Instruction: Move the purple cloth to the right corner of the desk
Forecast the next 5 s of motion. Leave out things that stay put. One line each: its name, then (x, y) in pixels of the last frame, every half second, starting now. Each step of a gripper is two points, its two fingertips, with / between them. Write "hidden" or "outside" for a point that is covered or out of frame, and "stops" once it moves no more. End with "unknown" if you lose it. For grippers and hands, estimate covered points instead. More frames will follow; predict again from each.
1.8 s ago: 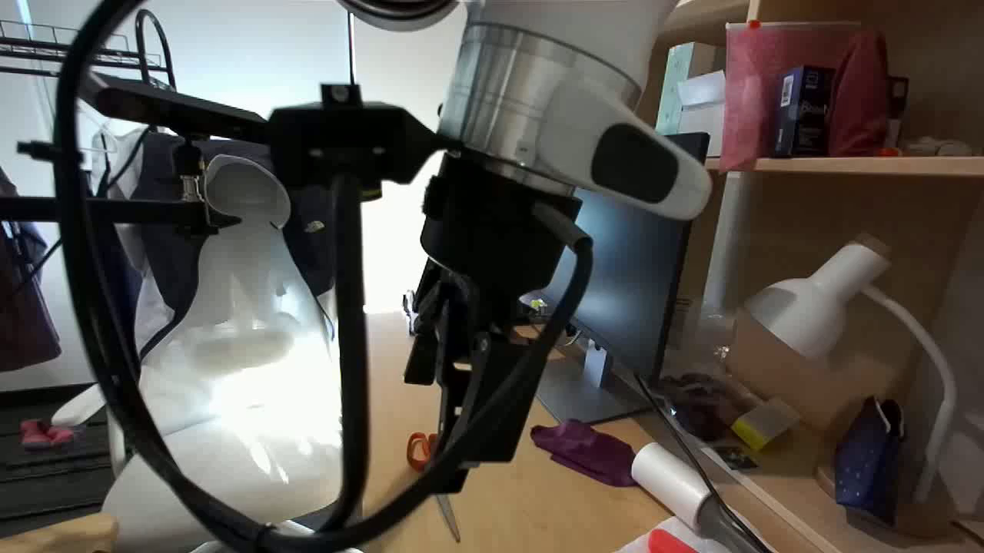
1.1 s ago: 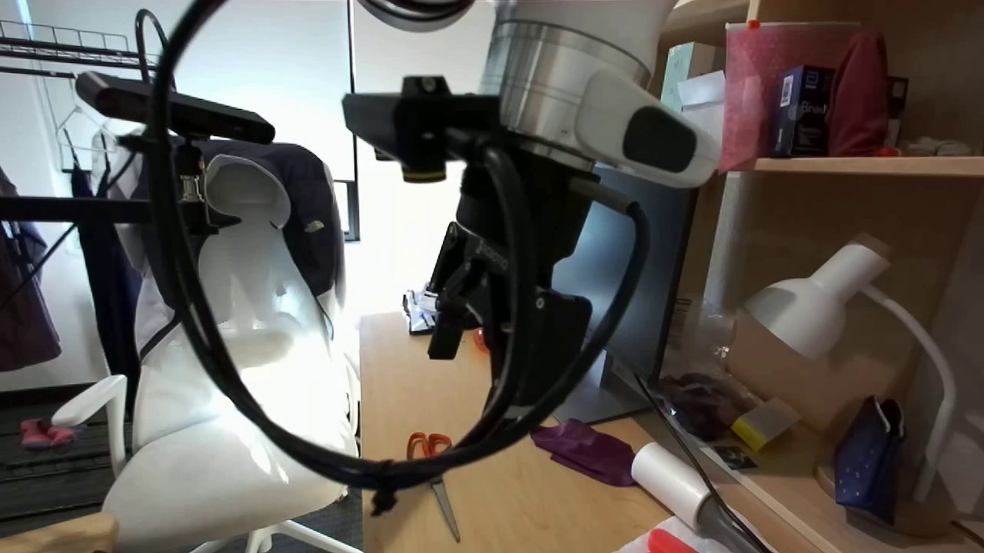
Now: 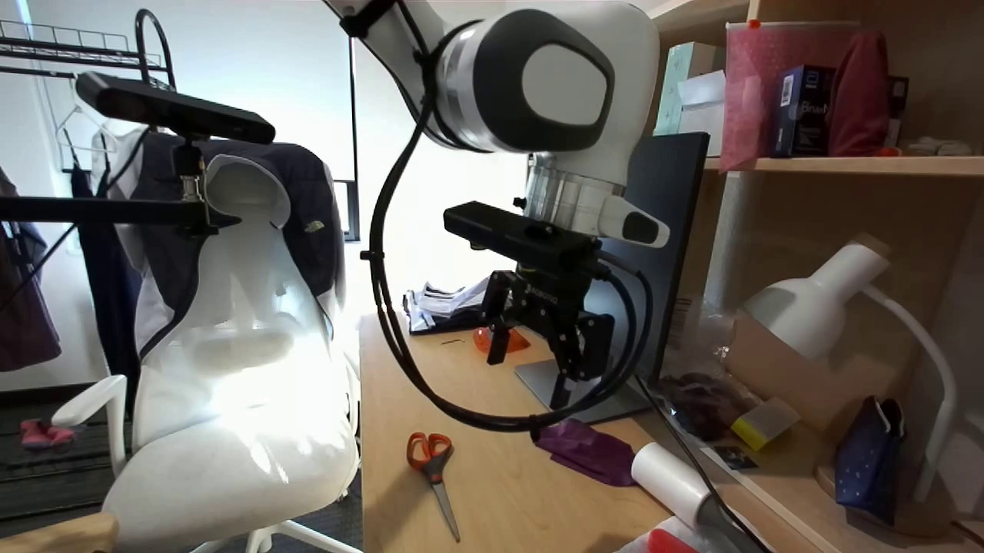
gripper: (556, 406)/(498, 366) (574, 414)/(520, 379) (573, 430)/(523, 402) (574, 429)/(525, 404) (578, 432)/(528, 411) (591, 439)/(541, 426) (594, 436)/(544, 425) (592, 436)/(542, 427) (589, 435)/(540, 426) (592, 433)/(544, 424) (579, 432)/(552, 427)

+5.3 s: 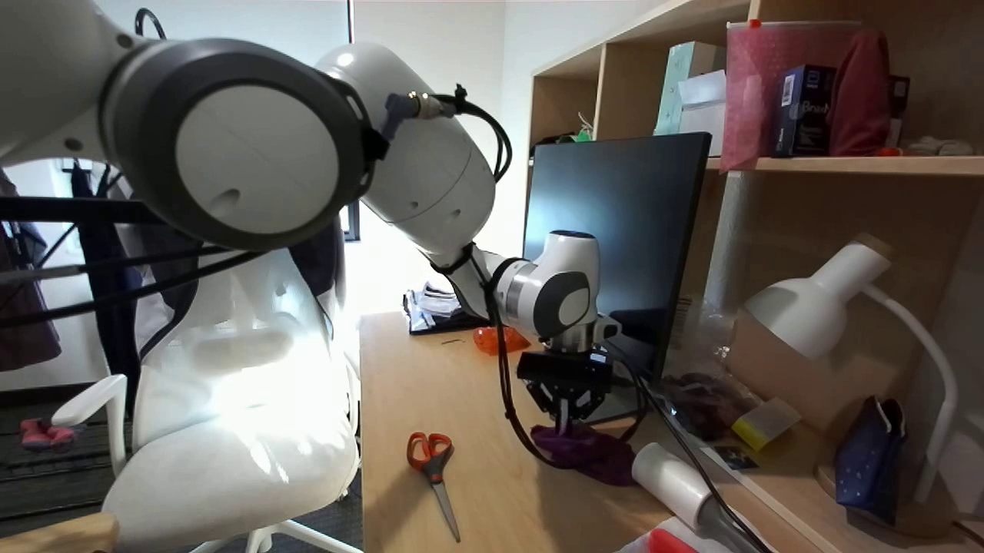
purple cloth: (586, 452) (586, 452) (586, 452) (586, 453) (583, 451) (579, 444) (586, 424) (560, 438) stops
white lint roller with grey handle: (692, 501) (692, 501) (692, 501) (692, 501) (687, 499) (678, 495) (670, 489) stops
gripper: (569, 433)/(559, 431) (572, 435)/(557, 432) (594, 441)/(555, 434) (601, 459)/(551, 447) (587, 463)/(553, 453) (568, 456)/(560, 453) (576, 416)/(573, 416) (609, 346)/(606, 345) (613, 357)/(593, 354) (591, 408)/(547, 394) (579, 452)/(533, 428)

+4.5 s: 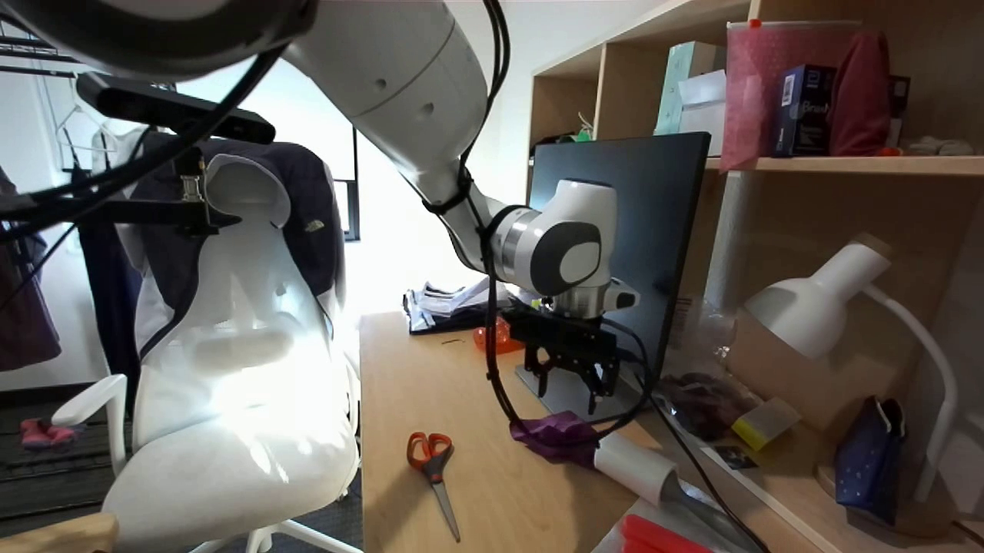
purple cloth: (558, 439) (558, 439) (558, 439) (558, 439) (558, 439) (558, 439) (558, 439) (561, 440) (563, 440) (564, 433) (567, 407)
white lint roller with grey handle: (666, 487) (670, 483) (672, 476) (672, 468) (675, 481) (675, 482) (675, 482) (675, 482) (675, 481) (675, 480) (667, 476)
gripper: (589, 411)/(545, 396) (580, 453)/(534, 428) (589, 441)/(543, 420) (589, 438)/(543, 420) (582, 430)/(534, 416) (560, 418)/(513, 404) (557, 440)/(509, 425) (553, 450)/(507, 435) (547, 452)/(523, 444) (542, 445)/(536, 443) (553, 398)/(548, 397)

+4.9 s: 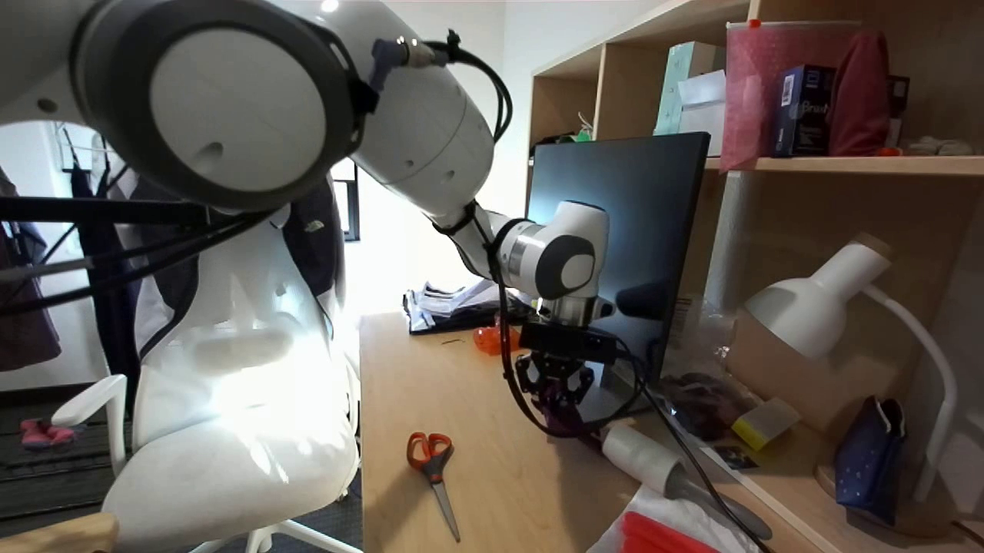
purple cloth: (564, 415) (574, 384) (586, 359) (618, 372) (668, 400) (680, 398) (716, 405) (772, 433) (732, 405) (682, 386) (593, 395)
white lint roller with grey handle: (675, 479) (644, 468) (619, 458) (637, 460) (677, 472) (678, 470) (673, 469) (664, 478) stops
clear plastic bag with red items: (666, 533) (650, 516) (638, 501) (657, 509) (686, 523) stops
gripper: (549, 415)/(543, 414) (569, 356)/(562, 356) (589, 343)/(582, 343) (627, 354)/(620, 354) (683, 381)/(675, 380) (690, 378)/(683, 378) (728, 383)/(720, 382) (791, 415)/(781, 414) (740, 369)/(732, 369) (695, 351)/(687, 349) (606, 369)/(598, 366)

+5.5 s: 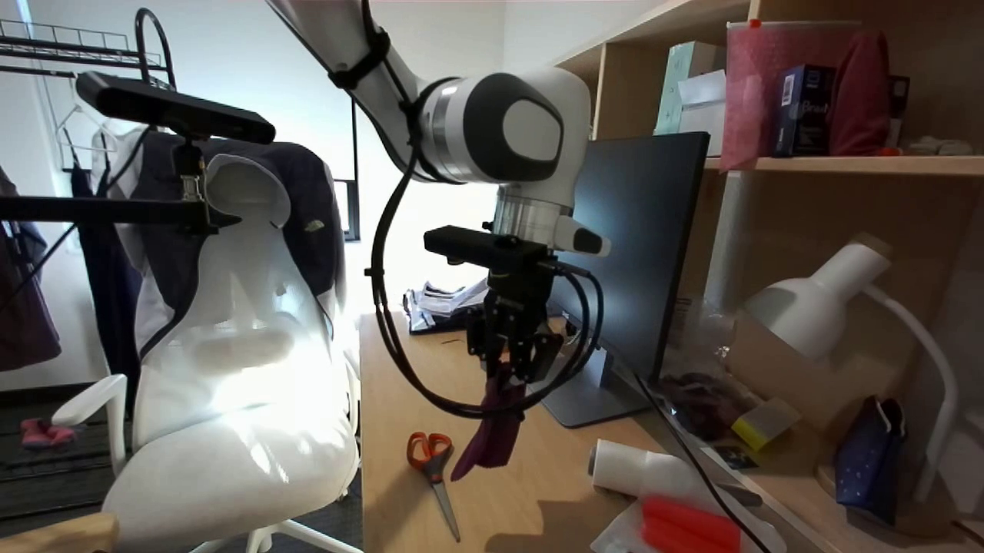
purple cloth: (492, 425) (485, 435) (500, 465) hidden hidden hidden hidden hidden hidden hidden hidden
gripper: (500, 400)/(494, 396) (492, 407)/(486, 403) (501, 439)/(496, 434) (497, 551)/(493, 541) outside outside outside outside outside/(499, 525) outside/(451, 470) (466, 551)/(449, 469)

